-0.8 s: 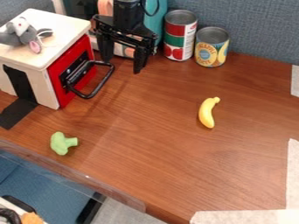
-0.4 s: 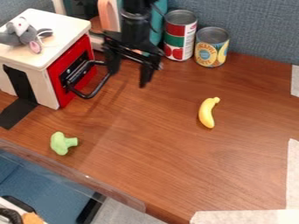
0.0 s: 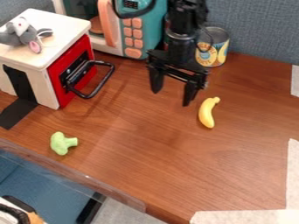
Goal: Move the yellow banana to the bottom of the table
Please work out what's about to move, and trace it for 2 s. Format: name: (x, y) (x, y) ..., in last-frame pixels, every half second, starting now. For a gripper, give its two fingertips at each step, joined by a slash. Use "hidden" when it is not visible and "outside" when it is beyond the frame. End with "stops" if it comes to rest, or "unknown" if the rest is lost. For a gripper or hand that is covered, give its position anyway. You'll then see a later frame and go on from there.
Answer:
yellow toy banana: (207, 112) (207, 111) (204, 110) (185, 124) (156, 163)
black robot gripper: (156, 93)/(185, 106) (175, 102)/(205, 114) (189, 111)/(213, 121) (175, 128)/(191, 134) (147, 164)/(162, 173)

